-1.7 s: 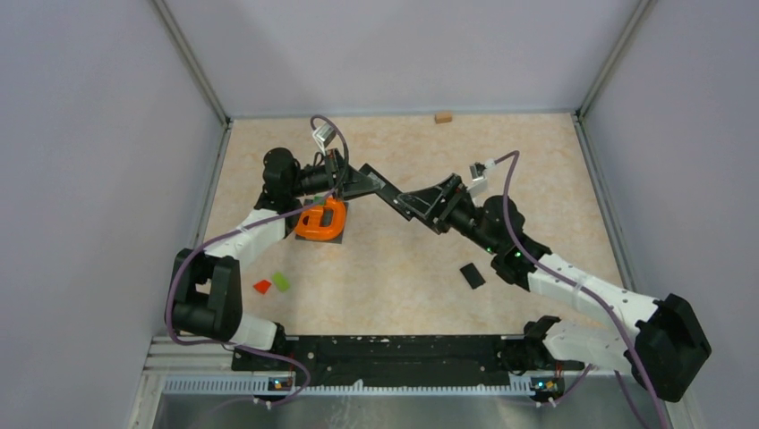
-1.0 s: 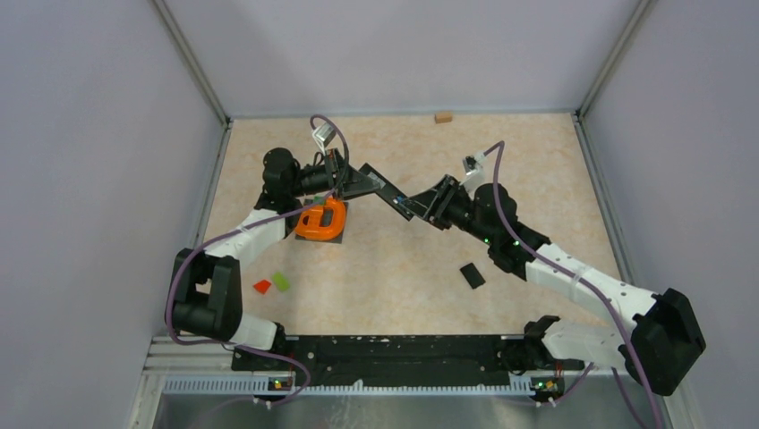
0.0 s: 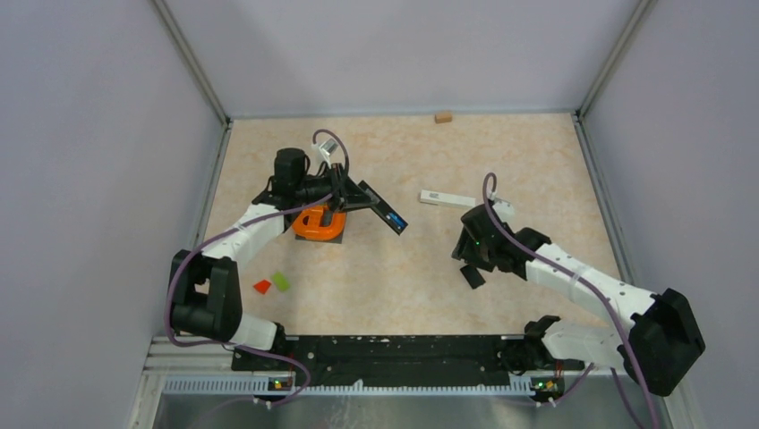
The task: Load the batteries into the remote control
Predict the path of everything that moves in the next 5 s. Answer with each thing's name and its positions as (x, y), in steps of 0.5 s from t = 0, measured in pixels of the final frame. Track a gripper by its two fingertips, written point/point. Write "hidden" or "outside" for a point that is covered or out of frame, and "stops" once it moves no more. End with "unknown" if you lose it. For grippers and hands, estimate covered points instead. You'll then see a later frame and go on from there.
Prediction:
black remote control: (382, 207) (382, 207) (382, 207) (382, 207) (385, 198) (396, 195) (406, 192) (409, 189) (408, 187) stops
black battery cover: (472, 275) (472, 275) (472, 275) (472, 274) (456, 247) (441, 217) (426, 187) (421, 180) (420, 181) stops
blue and black battery: (395, 220) (395, 220) (395, 220) (395, 220) (400, 210) (411, 206) (423, 201) (425, 199) (425, 196) hidden hidden
robot's left gripper: (374, 202)/(376, 201) (374, 203)/(376, 201) (374, 203)/(376, 201) (374, 203)/(376, 201) (376, 194)/(378, 192) (393, 189)/(393, 186) (398, 187)/(398, 184) (400, 183)/(399, 181) (399, 182)/(399, 180) stops
robot's right gripper: (455, 252)/(471, 258) (463, 264)/(473, 273) (467, 262)/(472, 268) (467, 263)/(467, 263) (454, 239)/(455, 239) (430, 184)/(430, 184) (424, 174)/(424, 174) (418, 177)/(418, 177) (420, 177)/(420, 177) (424, 177)/(424, 177) (427, 180)/(427, 181)

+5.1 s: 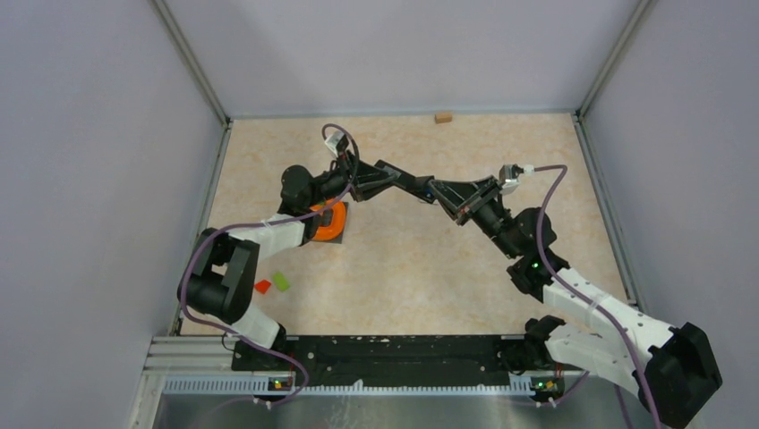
black battery cover: (425, 186) (424, 186) (425, 187) (426, 191) (428, 194) (427, 197) (426, 200) (424, 201) (424, 198) stops
robot's right gripper: (429, 182)/(429, 183) (433, 186)/(433, 188) (436, 191)/(436, 195) (439, 193)/(440, 201) (443, 193)/(445, 205) (429, 195)/(437, 209) (419, 193)/(427, 204) (423, 194)/(427, 201) (415, 186)/(417, 190) stops

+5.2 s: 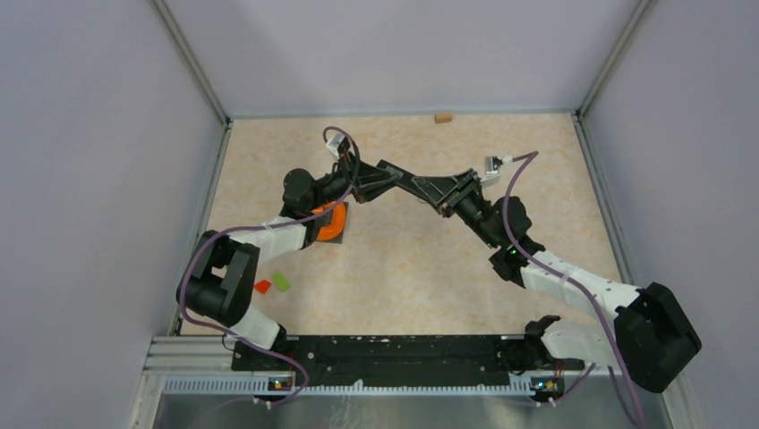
black remote control: (408, 182) (406, 185) (403, 187) (404, 189) (406, 188) (408, 197) (410, 206) (423, 201) (481, 218) (507, 232) (505, 232)
black battery cover: (426, 193) (423, 197) (420, 200) (421, 203) (423, 203) (422, 215) (419, 228) hidden hidden hidden hidden
robot's left gripper: (400, 177)/(398, 174) (398, 176)/(398, 173) (396, 181)/(395, 179) (395, 183)/(394, 180) (399, 183)/(399, 181) (401, 189)/(400, 187) (398, 200)/(398, 200) (395, 191)/(400, 187) (354, 182)/(378, 178) (345, 187)/(372, 182) (337, 188)/(365, 183)
robot's right gripper: (413, 178)/(414, 181) (412, 174)/(413, 177) (425, 187)/(433, 195) (419, 196)/(422, 197) (408, 188)/(412, 189) (414, 205)/(427, 199) (404, 218)/(407, 214) (419, 208)/(420, 208) (490, 222)/(493, 223) (510, 240)/(512, 241) (490, 234)/(507, 238)

